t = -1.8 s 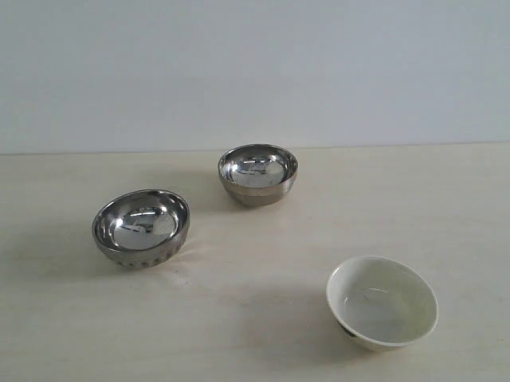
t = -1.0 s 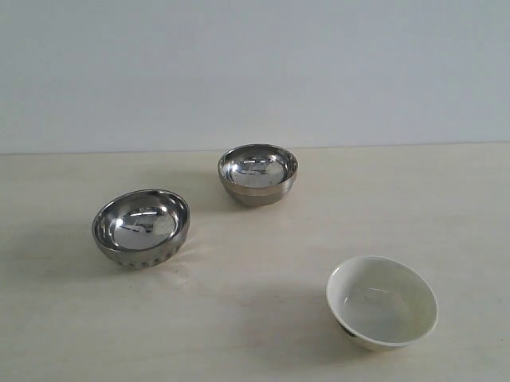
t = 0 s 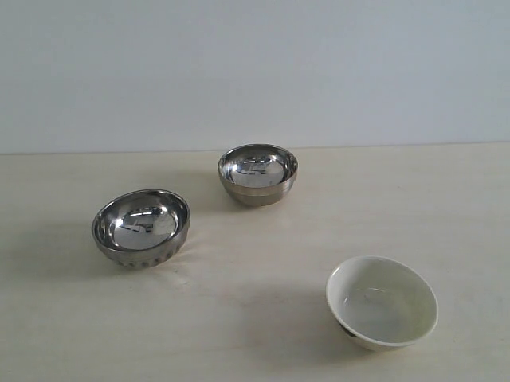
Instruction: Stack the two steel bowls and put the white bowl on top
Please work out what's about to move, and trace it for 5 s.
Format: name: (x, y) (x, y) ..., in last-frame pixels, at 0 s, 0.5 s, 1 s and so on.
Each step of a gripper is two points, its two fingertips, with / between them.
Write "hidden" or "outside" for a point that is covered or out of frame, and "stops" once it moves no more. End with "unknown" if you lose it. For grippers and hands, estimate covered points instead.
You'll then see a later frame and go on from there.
smooth steel bowl: (257, 174) (257, 174) (257, 174) (257, 174) (258, 174) (261, 173) (272, 175) (272, 175) (272, 175) (268, 179) (263, 184)
robot's left gripper: outside (41, 137)/(43, 136) (136, 121)/(141, 120) (181, 147)/(206, 144) (203, 145)/(226, 142) (204, 168)/(227, 167) (221, 168)/(244, 166) (231, 178)/(253, 177) (232, 179)/(253, 177) (242, 180)/(244, 180) (238, 177)/(240, 177)

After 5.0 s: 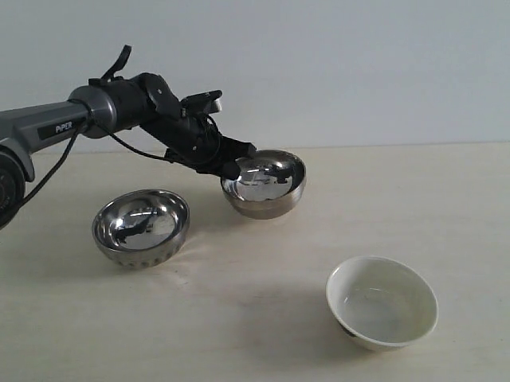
smooth steel bowl: (263, 184) (242, 197) (237, 223) (235, 252) (233, 282) (232, 285) stops
robot's left gripper: (238, 177)/(240, 177) (210, 180)/(213, 180) (194, 215)/(196, 215) (207, 249)/(209, 250) (202, 255)/(205, 255) (201, 261)/(204, 262) (201, 268)/(204, 268) (201, 267)/(203, 267) (200, 266)/(204, 266) (188, 241)/(215, 248) (83, 165)/(115, 164)

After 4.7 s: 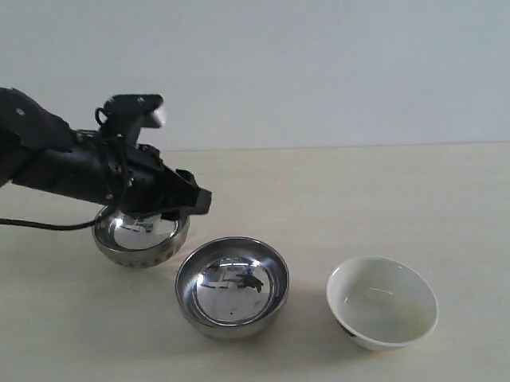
dimpled steel bowl: (141, 228) (141, 228) (141, 228) (141, 228) (139, 228) (139, 230) (135, 233) (131, 228) (134, 212) (170, 207) (195, 212)
robot's left gripper: (181, 198)/(209, 204) (45, 169)/(79, 166) (54, 207)/(86, 203) (65, 220)/(96, 215) (73, 233)/(103, 228) (82, 241)/(111, 235) (91, 246)/(110, 243) (101, 240)/(104, 239) (103, 205)/(106, 205) (132, 199)/(134, 198) (175, 203)/(177, 203)

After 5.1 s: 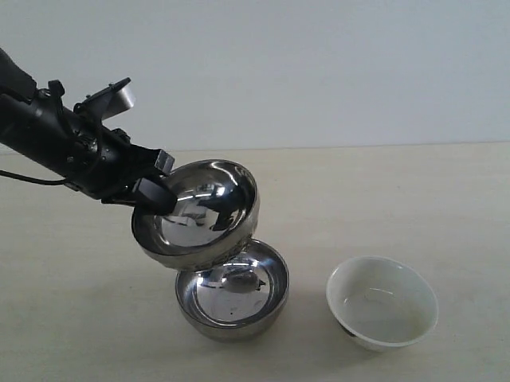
dimpled steel bowl: (195, 215) (215, 242) (220, 255) (224, 260) (227, 265) (231, 270) (235, 274) (237, 274) (231, 273) stops
robot's left gripper: (168, 208)/(171, 208) (187, 232)/(190, 232) (193, 245)/(196, 245) (200, 259)/(203, 259) (192, 259)/(216, 259) (199, 243)/(223, 243) (201, 241)/(225, 240) (202, 243)/(209, 244) (193, 245)/(200, 245) (193, 243)/(200, 244) (179, 230)/(208, 234)

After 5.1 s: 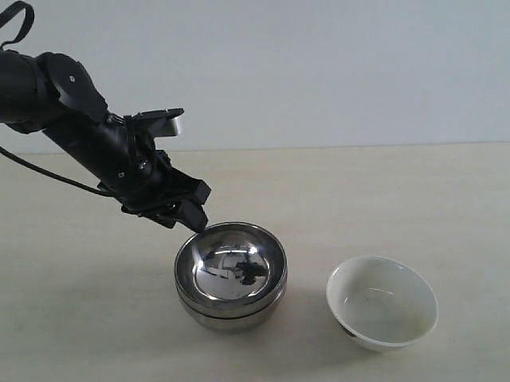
robot's left gripper: (177, 223)/(206, 227) (186, 224)/(213, 228) (206, 234)/(227, 249) (257, 218)/(279, 238) (284, 202)/(308, 226) (288, 194)/(311, 224) (346, 213)/(369, 248) (354, 238)/(376, 274) (353, 239)/(374, 275) (347, 265)/(367, 301) (359, 278)/(364, 285)

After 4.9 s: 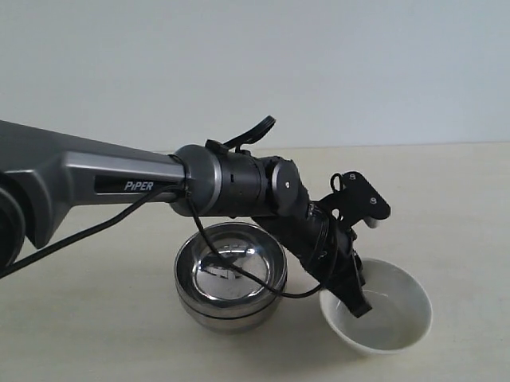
white bowl: (376, 306) (377, 297) (373, 265) (349, 235) (293, 210) (245, 197) (239, 218) (233, 224) (232, 228) (229, 236) (227, 240)
robot's left gripper: (356, 279)/(362, 290) (363, 283)/(367, 288) (366, 246)/(368, 248) (348, 209)/(350, 210) (285, 167)/(288, 167) (224, 186)/(227, 187) (220, 206)/(222, 207) (213, 212)/(216, 212) (212, 216)/(215, 216) (211, 218)/(213, 218) (206, 240)/(208, 241)

